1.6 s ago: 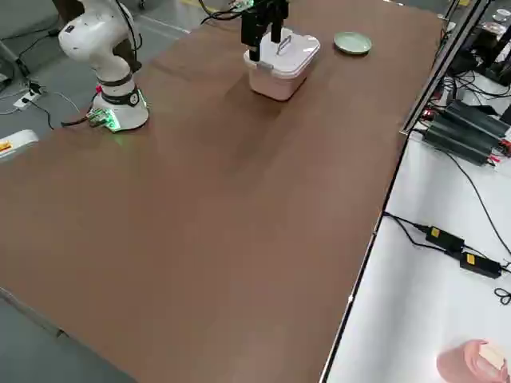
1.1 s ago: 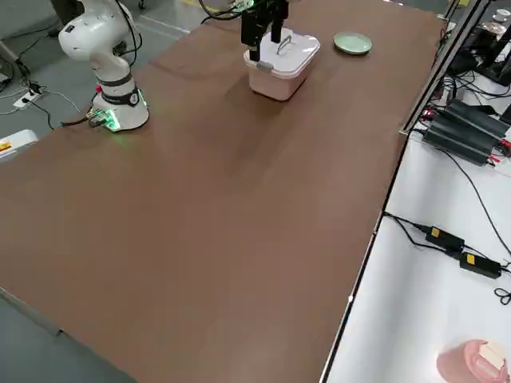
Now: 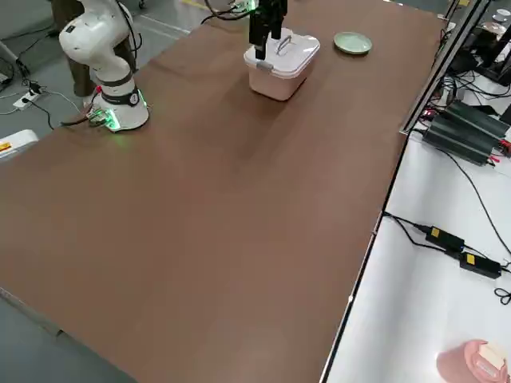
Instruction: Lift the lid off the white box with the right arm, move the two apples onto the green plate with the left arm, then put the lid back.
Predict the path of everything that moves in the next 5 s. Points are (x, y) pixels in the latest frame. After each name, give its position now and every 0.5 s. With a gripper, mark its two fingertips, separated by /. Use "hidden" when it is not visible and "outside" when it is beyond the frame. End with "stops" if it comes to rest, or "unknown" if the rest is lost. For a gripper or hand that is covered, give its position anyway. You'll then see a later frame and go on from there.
robot's right gripper: (261, 57)/(275, 39) (299, 20)/(291, 4) (311, 13)/(291, 3) (303, 22)/(284, 15) (296, 29)/(278, 21) (296, 36)/(278, 29) (297, 43)/(279, 37) (296, 47)/(280, 41) (291, 48)/(283, 45) (285, 45)/(284, 45) (285, 39)/(283, 38)

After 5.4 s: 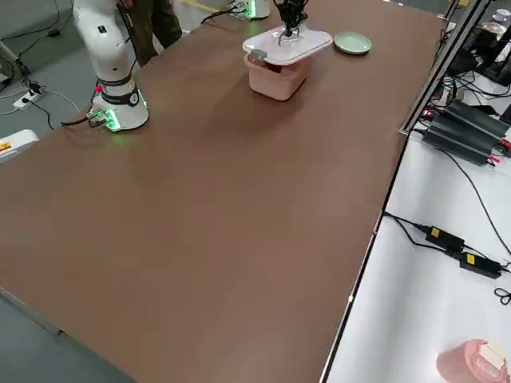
white lid with grey handle: (287, 44) (290, 59) (292, 74) (294, 85) (292, 85) (290, 88) (289, 91) stops
robot's left gripper: outside outside outside outside outside outside (271, 43)/(279, 33) (263, 55)/(272, 45) (260, 66)/(269, 56) (255, 73)/(264, 65) (257, 73)/(266, 65)
robot's right gripper: (289, 35)/(288, 34) (298, 48)/(297, 47) (299, 74)/(299, 72) (294, 76)/(293, 74) (293, 76)/(292, 74) (292, 77)/(291, 75) (288, 83)/(287, 81) stops

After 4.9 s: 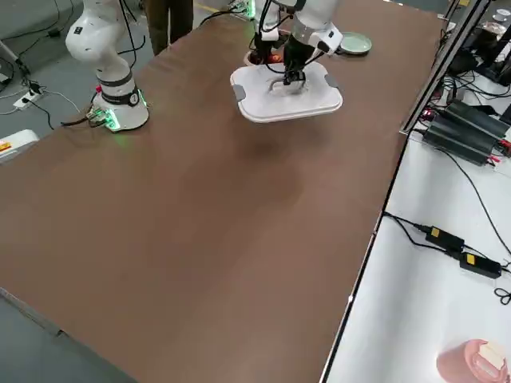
red apple: hidden hidden hidden hidden hidden (279, 41) hidden hidden (359, 36) stops
robot's left gripper: (256, 73)/(265, 65) (261, 74)/(270, 66) (262, 79)/(269, 71) (261, 78)/(268, 72) (263, 74)/(270, 67) (287, 30)/(293, 24) (335, 8)/(340, 2) (363, 8)/(369, 4) (358, 32)/(364, 28) (356, 39)/(362, 35) (356, 39)/(363, 34)

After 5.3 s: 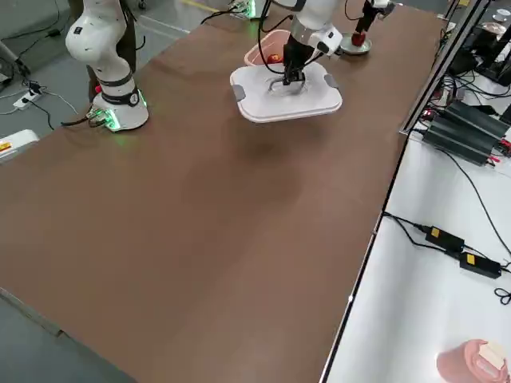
robot's left gripper: (357, 36)/(365, 30) (344, 25)/(351, 17) (307, 28)/(314, 20) (284, 40)/(292, 32) (276, 48)/(285, 39) (272, 58)/(282, 50) (272, 60)/(281, 51) (271, 62)/(280, 54) (271, 63)/(279, 56) (272, 62)/(279, 55) (279, 42)/(286, 35)

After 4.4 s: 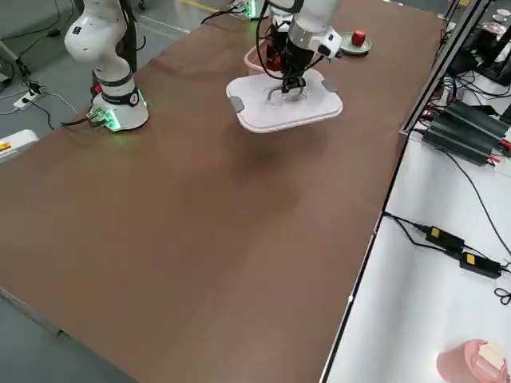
white lid with grey handle: (284, 101) (285, 99) (285, 97) (288, 85) (291, 73) (290, 63) (284, 55) (281, 51) stops
red apple: (275, 62) hidden hidden hidden hidden (354, 33) (350, 39) stops
robot's left gripper: (271, 63)/(279, 56) (277, 47)/(284, 41) (304, 25)/(310, 18) (341, 8)/(347, 2) (351, 24)/(357, 18) (356, 29)/(363, 23) (352, 35)/(359, 30) (345, 39)/(352, 34) (349, 36)/(357, 30) (366, 11)/(372, 2) (369, 2)/outside
robot's right gripper: (285, 91)/(284, 89) (286, 90)/(285, 89) (287, 87)/(286, 85) (294, 82)/(293, 80) (298, 65)/(296, 64) (293, 55)/(291, 54) (288, 50)/(287, 49) (280, 42)/(279, 42) (280, 45)/(278, 44) (282, 45)/(281, 44) (284, 45)/(282, 45)

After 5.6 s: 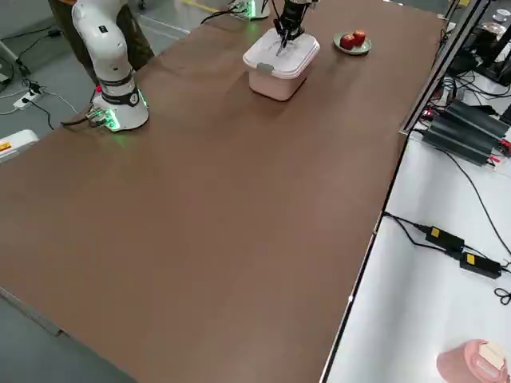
robot's right gripper: (285, 46)/(283, 45) (286, 46)/(284, 45) (287, 48)/(284, 46) (292, 53)/(279, 46) (296, 53)/(279, 43) (295, 51)/(278, 41) (298, 46)/(281, 35) (308, 53)/(293, 41) (310, 57)/(306, 45) (305, 60)/(308, 47) (293, 74)/(300, 58)

